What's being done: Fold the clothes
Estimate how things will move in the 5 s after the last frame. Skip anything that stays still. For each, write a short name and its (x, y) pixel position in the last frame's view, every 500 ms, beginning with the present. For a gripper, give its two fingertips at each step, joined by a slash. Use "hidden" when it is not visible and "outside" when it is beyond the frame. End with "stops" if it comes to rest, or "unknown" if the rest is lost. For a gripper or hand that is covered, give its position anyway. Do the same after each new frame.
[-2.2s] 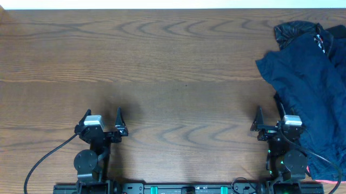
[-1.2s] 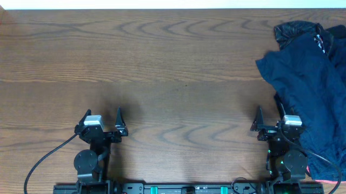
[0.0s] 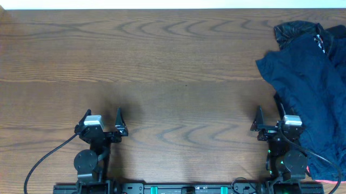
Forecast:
navy blue shorts: (309, 93) (309, 93) (309, 93) (309, 93) (309, 93) (309, 93) (309, 93) (308, 93) (284, 90) (260, 88) (244, 87)
robot's left gripper: (91, 111)/(119, 108) (91, 111)/(119, 108) (91, 110)/(119, 108) (98, 114)/(125, 113) (103, 121)/(128, 117) (107, 126)/(132, 120) (107, 123)/(132, 118) stops
robot's right gripper: (259, 107)/(290, 109) (259, 107)/(290, 109) (259, 107)/(290, 109) (260, 109)/(290, 112) (261, 105)/(292, 108) (272, 110)/(301, 118) (289, 126)/(304, 131) (298, 129)/(298, 129) (286, 77)/(286, 77) (211, 84)/(211, 84) (173, 101)/(180, 96)

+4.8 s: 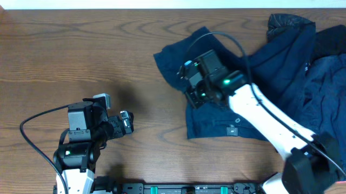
navy blue shorts: (246, 86) (240, 87) (234, 89) (232, 89) (231, 91) (195, 85) (176, 83) (158, 82) (153, 84) (149, 94) (147, 93)
robot's left gripper: (107, 120)/(132, 115) (113, 121)/(137, 116) (139, 121)/(161, 117) (171, 130)/(190, 121) (191, 136)/(191, 136) (127, 95)/(127, 95) (113, 120)/(130, 102) (139, 144)/(151, 134) (155, 149)/(165, 141) (130, 162)/(130, 161) (114, 150)/(114, 150)
robot's right gripper: (186, 95)/(186, 95) (181, 89)/(200, 80) (234, 76)/(262, 76) (250, 81)/(279, 85) (252, 82)/(282, 86) (255, 83)/(284, 87) (255, 83)/(285, 87) (255, 83)/(285, 87) (255, 84)/(285, 87) (253, 87)/(279, 91) (225, 117)/(245, 118)

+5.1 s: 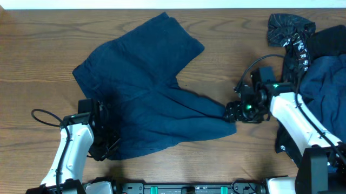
navy blue shorts: (147, 93) (147, 93) (147, 93) (146, 91) (145, 88) (145, 88) (144, 86) (143, 84) (144, 84) (145, 86) (146, 86)
robot's right gripper: (223, 119)/(238, 119) (218, 125)/(229, 125) (221, 129)/(231, 129) (225, 100)/(225, 100) (229, 81)/(239, 81) (225, 93)/(239, 94) (202, 100)/(212, 102) (207, 92)/(207, 92) (224, 71)/(231, 72) (229, 102)/(240, 103) (223, 118)/(223, 118)

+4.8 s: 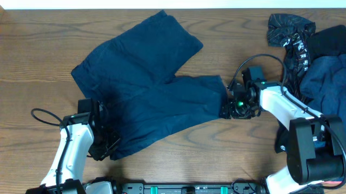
navy blue shorts: (145, 86) (147, 87) (148, 88) (149, 89) (148, 88) (148, 87) (148, 87) (148, 87) (150, 87) (160, 87) (170, 86)
robot's left gripper: (113, 150)/(114, 150) (113, 150)/(114, 150) (114, 150)/(114, 150) (114, 149)/(114, 149) (113, 149)/(114, 149) (113, 149)/(114, 149) (113, 149)/(114, 149) (113, 149)/(114, 149) (122, 152)/(122, 151) (135, 148)/(135, 147) (121, 132)/(122, 131)
robot's right gripper: (220, 115)/(230, 115) (230, 115)/(230, 115) (230, 89)/(237, 90) (240, 121)/(249, 122) (226, 110)/(226, 110) (220, 96)/(227, 96) (231, 104)/(239, 105) (227, 119)/(227, 120) (243, 99)/(243, 99) (272, 92)/(272, 92) (266, 56)/(266, 56)

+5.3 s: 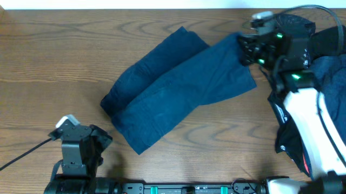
navy blue shorts: (176, 86) (173, 86) (174, 86) (174, 86) (172, 85) (165, 84) (161, 86) (161, 87) (161, 87) (162, 87) (173, 92)
robot's left gripper: (95, 128)/(95, 127) (95, 110)/(97, 108) (116, 111)/(125, 104) (123, 112)/(127, 108) (115, 114)/(116, 114) (100, 115)/(100, 114) (97, 109)/(101, 103) (88, 106)/(95, 99) (107, 100)/(114, 94) (114, 112)/(122, 107) (114, 104)/(122, 100)
robot's right gripper: (236, 37)/(236, 37) (214, 38)/(214, 38) (215, 42)/(215, 42) (215, 43)/(215, 43) (215, 29)/(215, 29) (193, 17)/(193, 17) (181, 41)/(199, 32) (215, 50)/(237, 49) (207, 64)/(227, 64) (214, 66)/(215, 66) (236, 94)/(236, 94)

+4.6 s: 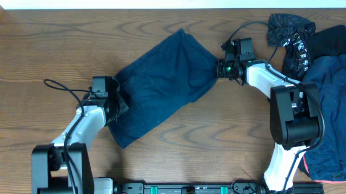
navy blue shorts: (162, 87) (176, 93) (181, 93) (181, 93) (191, 92) (179, 96) (167, 101) (163, 100) (163, 96) (172, 93) (182, 95)
robot's left gripper: (114, 112)/(122, 107) (114, 102)/(123, 98) (104, 105)/(124, 97) (111, 119)/(132, 107) (136, 113)/(137, 113) (129, 99)/(129, 99) (131, 91)/(131, 90) (125, 85)/(125, 85) (123, 82)/(124, 82) (153, 70)/(154, 70) (185, 77)/(195, 73)
robot's right gripper: (215, 70)/(215, 70) (240, 96)/(240, 96) (246, 80)/(257, 85) (237, 70)/(251, 72) (236, 72)/(239, 72) (200, 88)/(200, 88) (154, 122)/(154, 122) (171, 99)/(171, 99) (206, 99)/(206, 99) (207, 106)/(207, 106) (207, 107)/(207, 107)

